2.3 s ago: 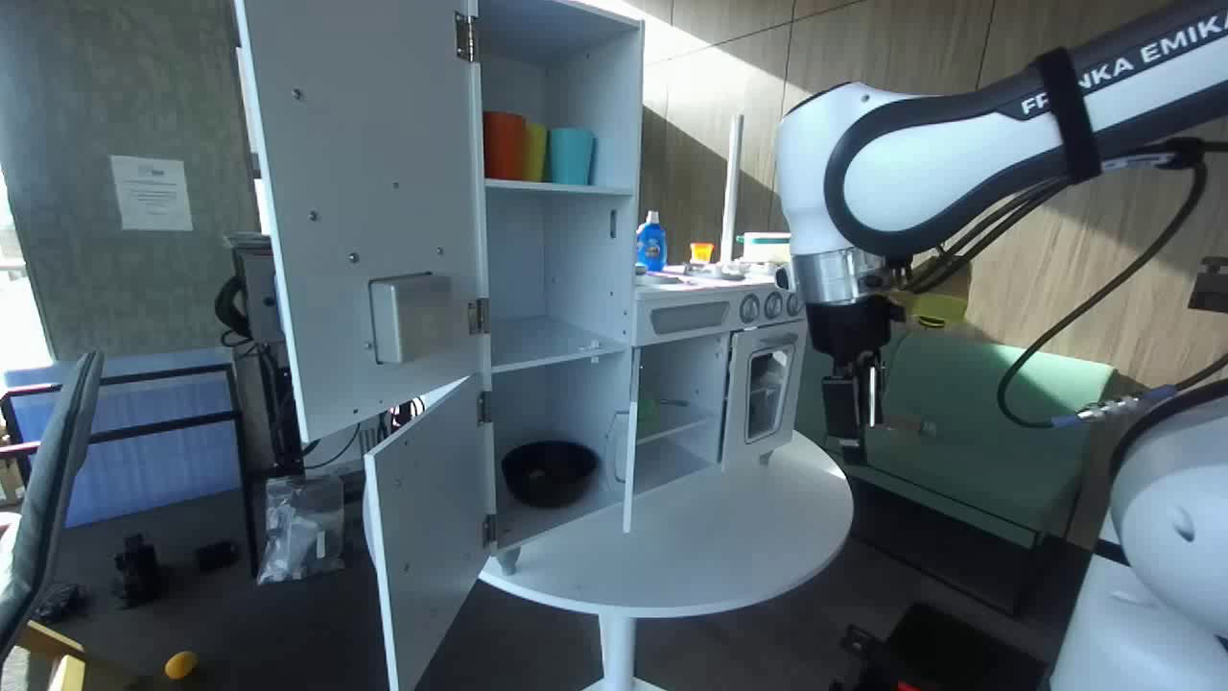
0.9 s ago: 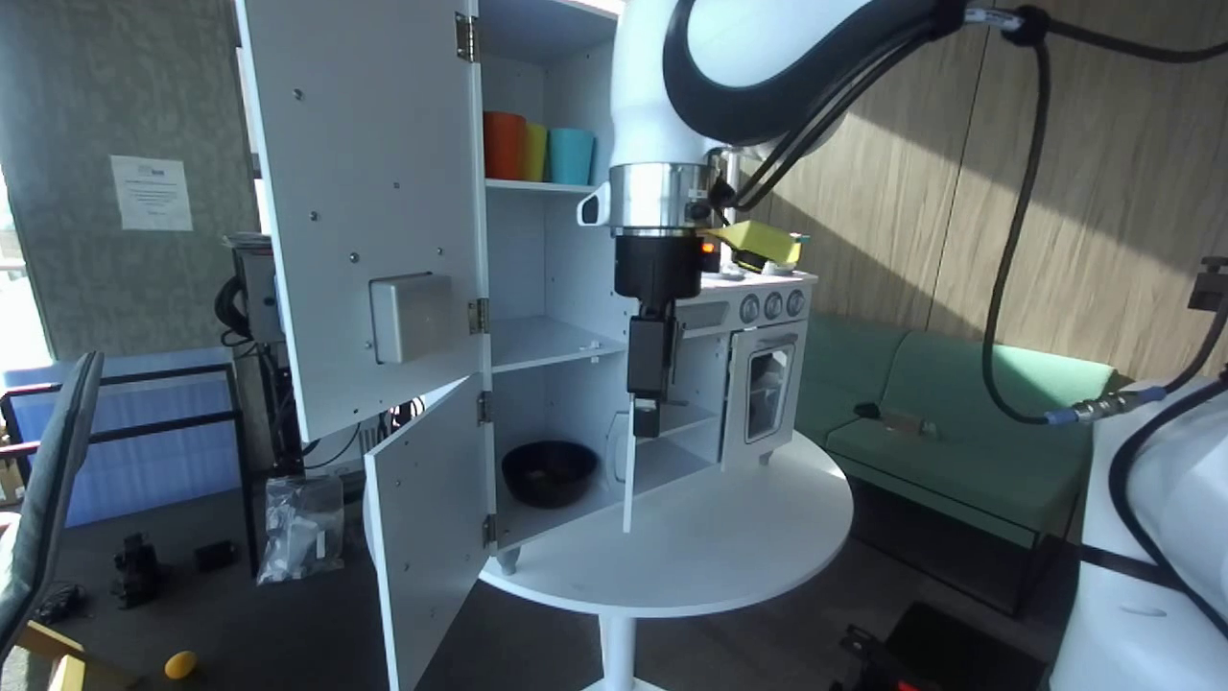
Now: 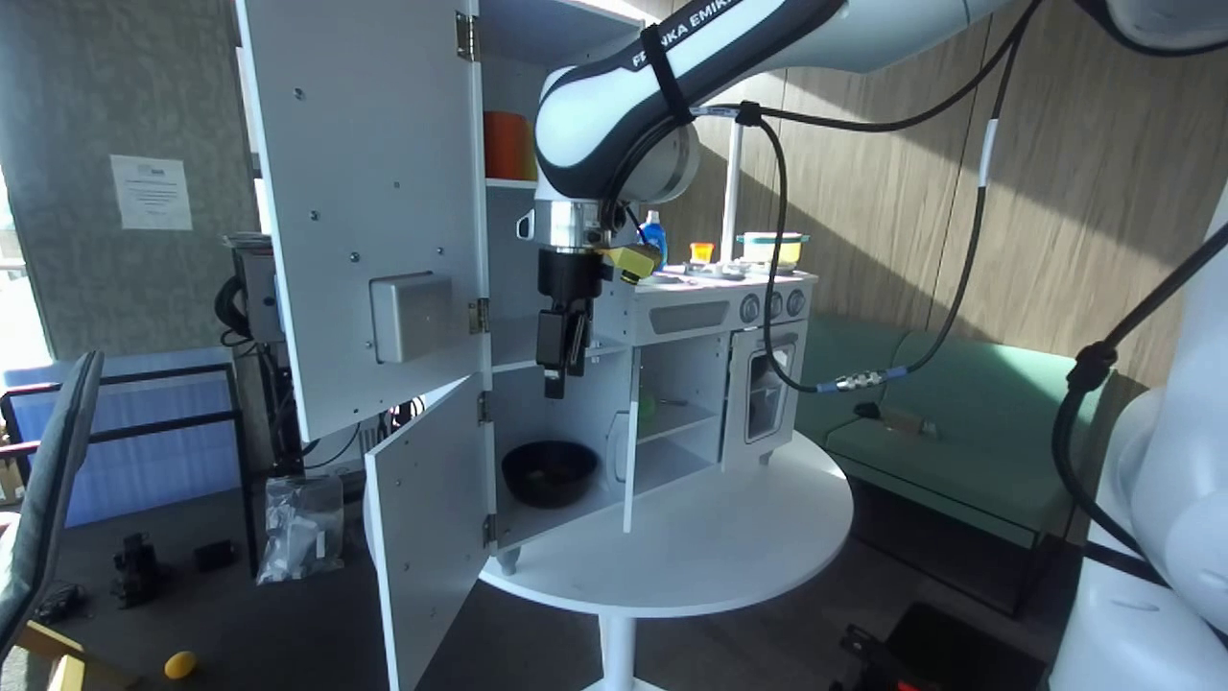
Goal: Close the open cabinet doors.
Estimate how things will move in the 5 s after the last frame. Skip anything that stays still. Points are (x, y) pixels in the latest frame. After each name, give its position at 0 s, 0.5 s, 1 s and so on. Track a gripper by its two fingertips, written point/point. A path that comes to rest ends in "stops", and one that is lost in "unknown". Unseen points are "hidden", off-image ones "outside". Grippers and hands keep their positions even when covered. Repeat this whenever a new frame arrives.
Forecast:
small white cabinet door: (631, 420) (641, 422) (698, 415) (704, 409) (701, 403) (696, 397) (689, 393) stops
gripper: (575, 375)/(557, 397) (631, 390)/(612, 408) (695, 398)/(676, 418) (723, 378)/(691, 395) (739, 366)/(698, 381) (741, 365)/(696, 381) (728, 366)/(684, 383) (705, 362)/(663, 379) (666, 394)/(628, 420) (597, 429)/(558, 479) (515, 411)/(439, 441)

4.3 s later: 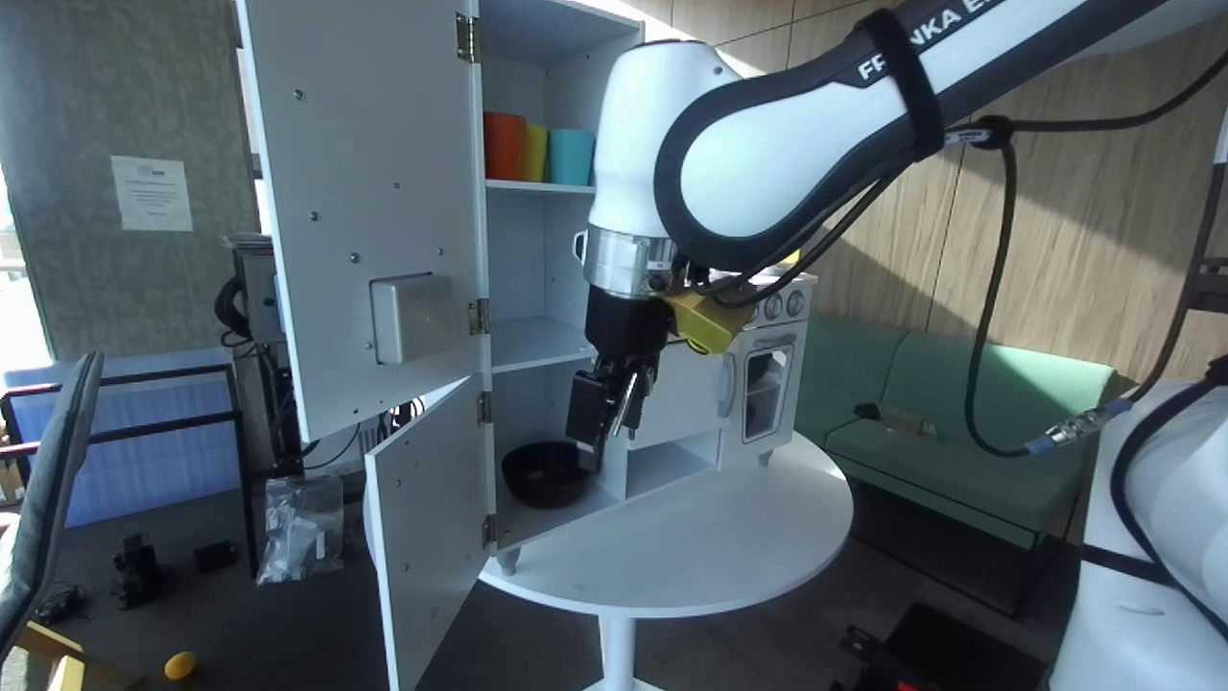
white toy freezer door: (434, 516) (434, 516) (434, 516) (434, 516) (446, 518) (483, 505) (534, 473) (567, 450) stops
gripper: (629, 423)/(594, 464) (528, 415)/(459, 456) (483, 405)/(398, 415) (446, 424)/(357, 419) (476, 441)/(392, 444) (567, 427)/(494, 440) (661, 362)/(601, 391) (618, 359)/(547, 392) (507, 342)/(390, 390) (346, 268)/(200, 289) (279, 229)/(141, 230)

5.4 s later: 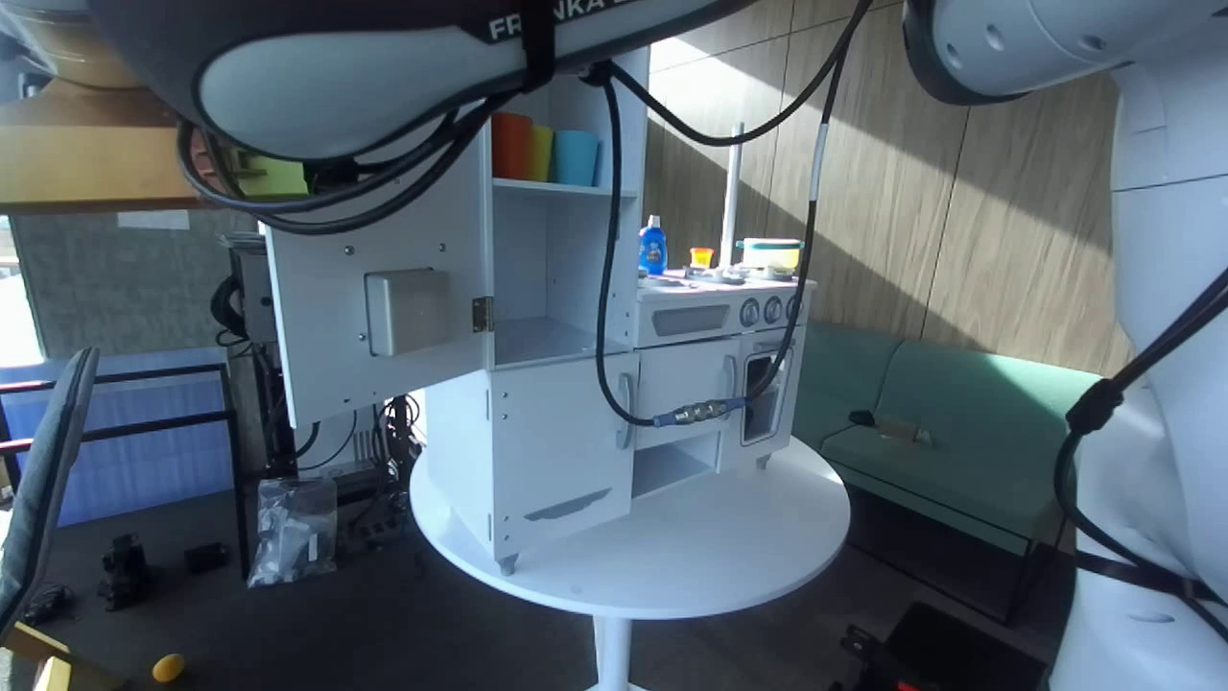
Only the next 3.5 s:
tall white fridge door with dispenser: (368, 171) (396, 175) (424, 179) (506, 182) (553, 177) (570, 172) stops
gripper: (288, 176)/(161, 178) (350, 160)/(246, 173) (418, 174)/(321, 189) (576, 176)/(480, 192) (718, 189)/(636, 199) (719, 206)/(652, 202) (701, 213)/(638, 206) (648, 225)/(585, 233)

